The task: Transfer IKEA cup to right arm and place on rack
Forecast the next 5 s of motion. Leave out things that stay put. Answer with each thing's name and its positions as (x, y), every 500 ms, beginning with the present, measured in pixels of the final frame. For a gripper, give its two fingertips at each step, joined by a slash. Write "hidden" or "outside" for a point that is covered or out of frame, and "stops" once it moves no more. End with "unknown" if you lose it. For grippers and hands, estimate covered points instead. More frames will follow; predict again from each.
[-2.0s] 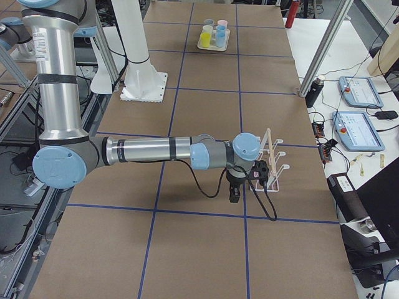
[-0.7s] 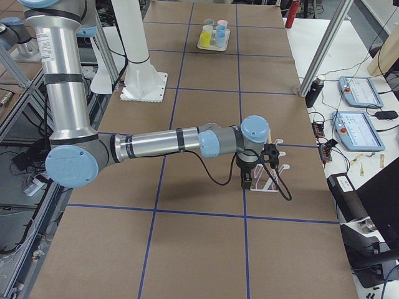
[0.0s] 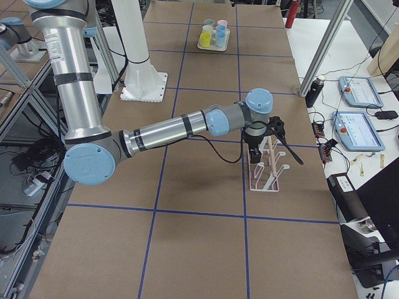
pink cup: (222, 26) (222, 26) (222, 26) (222, 26) (222, 26) (223, 25) (224, 22) (225, 20) (239, 10) (252, 2) (252, 8)
robot's left gripper: (236, 2)/(233, 6) (232, 9)/(229, 13) (229, 15)/(226, 19) (228, 19)/(225, 22) (225, 20)/(223, 23) (223, 21)/(221, 23) (222, 23)/(222, 24) (226, 17)/(226, 17) (239, 3)/(239, 3) outside outside
robot's right gripper: (247, 143)/(252, 161) (246, 137)/(251, 154) (247, 131)/(252, 148) (248, 128)/(253, 145) (252, 117)/(257, 134) (253, 105)/(257, 121) (255, 94)/(260, 110) (258, 88)/(264, 104) (259, 83)/(263, 99) (260, 76)/(261, 91) (259, 60)/(257, 77)

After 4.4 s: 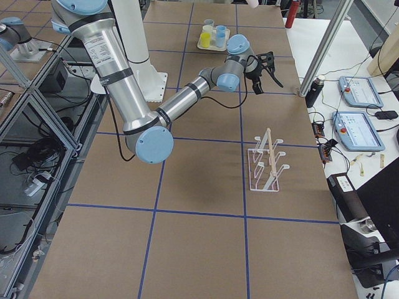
pink cup: (252, 1) (252, 7) (252, 13) (252, 18) (250, 17) (248, 16) (246, 19) (245, 23) (244, 26) stops
robot's left gripper: outside outside (254, 11)/(254, 11) (249, 22)/(249, 22) (247, 19)/(248, 18) (243, 21)/(244, 21) (241, 25)/(242, 24) (239, 28)/(239, 27) (237, 30)/(237, 30) stops
robot's right gripper: (260, 77)/(262, 93) (259, 63)/(258, 80) (257, 41)/(252, 58) (255, 30)/(250, 48) (252, 23)/(247, 40) (249, 19)/(244, 36) stops

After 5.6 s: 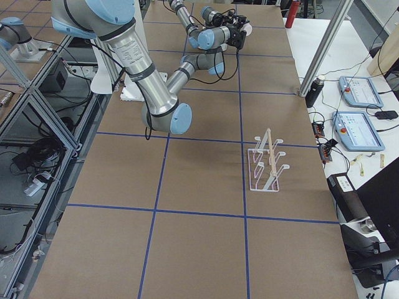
pink cup: (244, 28) (250, 49) (256, 70) (262, 91) (256, 123) (255, 139) (258, 149) (260, 158) (260, 162) (260, 165) (260, 169)
robot's left gripper: (233, 35)/(238, 24) (233, 36)/(239, 19) (244, 29)/(248, 13) (246, 21)/(249, 9) (244, 21)/(247, 9) stops
robot's right gripper: (249, 21)/(245, 34) (261, 24)/(257, 37) (270, 45)/(268, 58) (271, 82)/(268, 93) (260, 118)/(259, 129) (261, 147)/(261, 158) (265, 154)/(265, 165) (266, 153)/(266, 165) (267, 154)/(268, 165) (267, 156)/(268, 167) (264, 153)/(265, 169)

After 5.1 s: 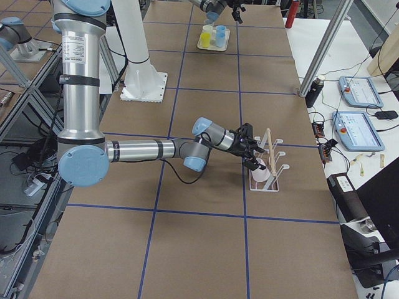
robot's left gripper: (242, 22)/(245, 11) (241, 19)/(243, 8) (240, 10)/(240, 3) (241, 7)/(240, 4) outside/(247, 2) (239, 5)/(236, 11) (228, 18)/(225, 24) (227, 21)/(222, 27) (226, 22)/(222, 27) (226, 24)/(222, 28) (224, 26)/(221, 29)
robot's right gripper: (264, 152)/(265, 168) (263, 142)/(266, 159) (256, 128)/(258, 147) (253, 102)/(253, 121) (256, 88)/(254, 108) (254, 77)/(252, 96) (253, 71)/(250, 90) stops

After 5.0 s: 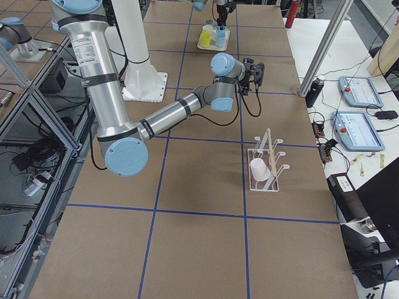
light blue cup: (221, 32) (228, 23) (236, 14) (244, 6) (249, 8) (254, 13) (252, 17) (250, 20) (247, 25) (243, 30) (239, 34)
robot's left gripper: (224, 26)/(221, 29) (223, 28)/(222, 28) (229, 15)/(229, 15) (244, 0)/(244, 1) (253, 1)/(253, 1) (253, 12)/(253, 12) (249, 17)/(249, 17) (247, 24)/(247, 23) (242, 30)/(243, 29) (238, 34)/(239, 34) (234, 38)/(234, 37)
robot's right gripper: (254, 70)/(250, 89) (254, 70)/(250, 89) (254, 69)/(251, 88) (254, 64)/(251, 83) (254, 55)/(250, 73) (254, 39)/(248, 57) (244, 32)/(239, 49) (239, 28)/(234, 45) stops

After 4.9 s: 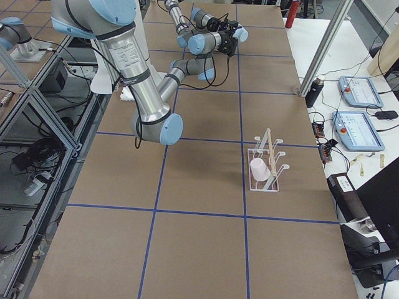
light blue cup: (240, 34) (238, 35) (235, 37) (233, 37) (232, 36) (232, 36) (234, 35) (244, 36) (260, 50) (270, 83) (280, 116)
robot's left gripper: (235, 37)/(235, 36) (231, 40)/(232, 39) (229, 41)/(229, 40) (227, 41)/(228, 41) (225, 42)/(226, 42) (223, 43)/(225, 38) (219, 45)/(226, 29) (219, 44)/(226, 28) (220, 42)/(226, 25) (225, 44)/(228, 28) (226, 49)/(229, 35)
robot's right gripper: (241, 27)/(236, 44) (240, 28)/(235, 44) (240, 28)/(235, 45) (239, 29)/(235, 46) (240, 29)/(235, 45) (240, 31)/(237, 43) (242, 31)/(239, 42) (256, 31)/(252, 43) (278, 42)/(274, 55) (293, 74)/(291, 88) (303, 114)/(304, 127)

